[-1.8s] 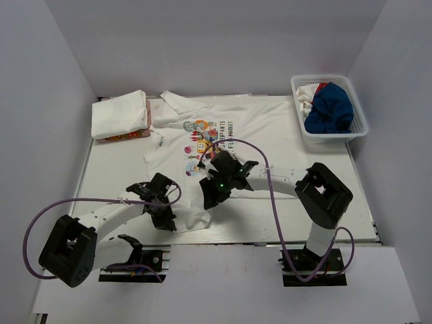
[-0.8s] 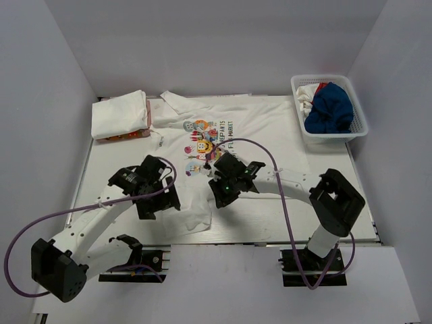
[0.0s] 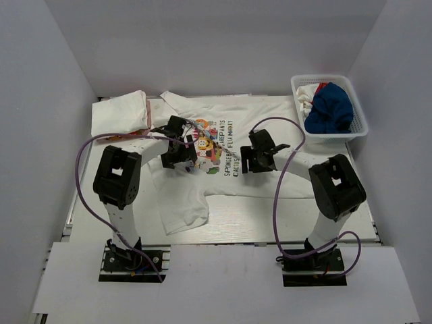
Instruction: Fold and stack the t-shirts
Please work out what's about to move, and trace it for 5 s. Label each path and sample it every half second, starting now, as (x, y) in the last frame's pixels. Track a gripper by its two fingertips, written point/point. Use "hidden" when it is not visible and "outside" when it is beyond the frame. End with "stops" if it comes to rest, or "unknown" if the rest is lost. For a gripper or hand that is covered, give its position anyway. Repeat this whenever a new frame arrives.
white t-shirt with cartoon print: (223, 154) (225, 145) (224, 145) (224, 146) (224, 150) stops
robot's left gripper: (174, 167)/(193, 162) (179, 151)/(197, 147) (156, 189)/(176, 179) (153, 205)/(171, 194) (158, 208)/(177, 197) (171, 234)/(189, 226) (185, 233)/(185, 233) (188, 231)/(188, 231) (189, 237)/(189, 237) (188, 239)/(188, 239) (202, 215)/(202, 215)
robot's right gripper: (244, 171)/(259, 170) (244, 160)/(263, 158) (192, 197)/(204, 186) (190, 211)/(201, 200) (199, 220)/(208, 208) (240, 178)/(259, 180) (284, 173)/(303, 182) (297, 181)/(314, 194) (301, 181)/(310, 189) (305, 192)/(305, 192) (302, 188)/(302, 188)

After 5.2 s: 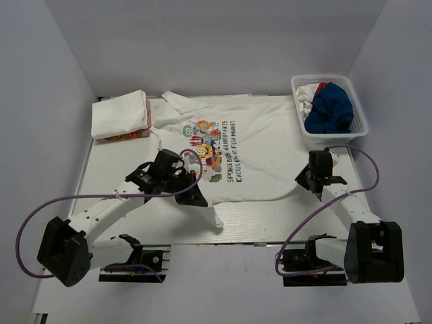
white t-shirt with cartoon print: (224, 151) (225, 145) (226, 138) (226, 135) (227, 135) (227, 137) (223, 178) stops
robot's left gripper: (207, 204)/(207, 204) (197, 156)/(197, 156) (186, 131)/(186, 131) (181, 114)/(182, 114) (172, 133)/(189, 127) (172, 163)/(189, 155) (160, 206)/(177, 195) (154, 197)/(171, 184) (158, 212)/(174, 200) stops
robot's right gripper: (300, 180)/(300, 180) (299, 162)/(299, 162) (300, 147)/(300, 147) (294, 137)/(302, 142) (270, 149)/(289, 155) (267, 157)/(286, 162) (262, 194)/(282, 197) (194, 170)/(209, 162) (181, 172)/(190, 167) (185, 169)/(185, 169) (189, 163)/(195, 161)

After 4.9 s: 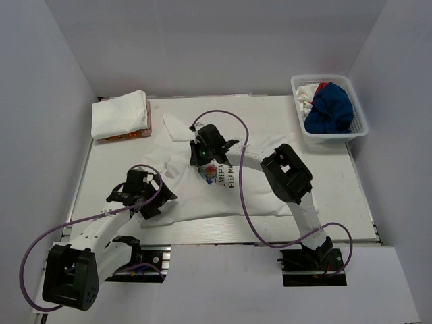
robot's left gripper: (161, 212)/(176, 198) (155, 216)/(171, 201) (148, 156)/(167, 143) (159, 118)/(176, 111) (151, 121)/(168, 114) (166, 122)/(167, 121) (164, 122)/(164, 122) (166, 120)/(166, 120) (166, 126)/(166, 126) (165, 133)/(165, 133) (162, 154)/(162, 154)
robot's right gripper: (191, 163)/(192, 162) (188, 155)/(204, 150) (245, 130)/(265, 133) (262, 132)/(282, 136) (268, 134)/(287, 139) (270, 135)/(290, 140) (275, 135)/(294, 141) (272, 125)/(289, 132) (275, 130)/(287, 135) (283, 136)/(283, 136) (290, 133)/(290, 133)

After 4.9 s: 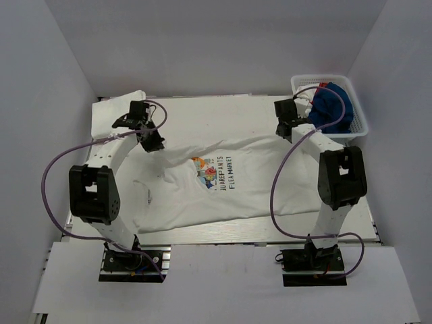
white t-shirt with cartoon print: (225, 181) (228, 187) (226, 191) (224, 192) (227, 186) (226, 177) (221, 169) stops
robot's left gripper: (163, 148)/(163, 148) (155, 163)/(155, 163) (157, 206)/(160, 205) (150, 200)/(169, 188) (170, 185)/(186, 173) (205, 111)/(215, 101) (218, 105)/(227, 96) (204, 89)/(220, 82) (191, 201)/(207, 194) (185, 242)/(199, 234) (195, 240)/(195, 240)
robot's right gripper: (288, 133)/(288, 133) (295, 138)/(295, 138) (295, 157)/(296, 157) (289, 160)/(310, 168) (268, 167)/(287, 172) (235, 202)/(253, 199) (219, 234)/(231, 221) (226, 207)/(242, 197) (239, 214)/(257, 208) (241, 232)/(258, 227) (249, 231)/(251, 231)

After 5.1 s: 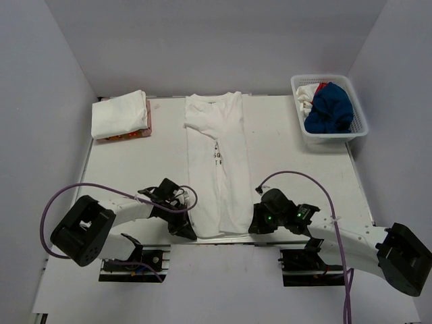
white t-shirt with cartoon print: (219, 167) (217, 155) (217, 145) (217, 139) (217, 138) (217, 138) (217, 138) (217, 139) (220, 151) (221, 150) (222, 146)
robot's left gripper: (196, 238)/(196, 238) (202, 205)/(202, 205) (196, 166)/(196, 166) (194, 148)/(194, 148) (182, 141)/(199, 132) (177, 168)/(195, 160) (191, 183)/(194, 181) (192, 180)/(192, 180) (190, 173)/(190, 173) (191, 137)/(191, 137) (191, 123)/(191, 123)
robot's right gripper: (249, 231)/(250, 231) (244, 205)/(244, 205) (241, 161)/(241, 161) (238, 141)/(238, 141) (225, 137)/(243, 135) (234, 160)/(252, 159) (238, 175)/(253, 177) (245, 175)/(245, 175) (250, 186)/(250, 186) (253, 147)/(253, 147) (251, 124)/(251, 124)

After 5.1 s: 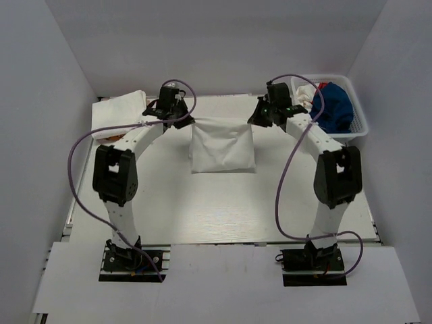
white t-shirt with cartoon print: (222, 146) (221, 144) (222, 144) (224, 143) (218, 138) (188, 127) (152, 113) (139, 101) (134, 103) (127, 107) (119, 111)
robot's left gripper: (193, 121)/(193, 121) (186, 125)/(201, 117) (186, 150)/(202, 143) (197, 146)/(200, 144) (199, 138)/(199, 138) (167, 110)/(167, 110) (140, 94)/(140, 94) (126, 72)/(126, 72) (120, 83)/(120, 83) (96, 88)/(96, 88) (86, 106)/(106, 104)
robot's right gripper: (250, 122)/(250, 122) (238, 117)/(254, 123) (247, 128)/(263, 132) (251, 135)/(268, 140) (261, 142)/(279, 147) (272, 138)/(292, 143) (275, 137)/(295, 141) (272, 138)/(292, 142) (269, 141)/(289, 144) (266, 144)/(286, 147) (264, 142)/(283, 145)

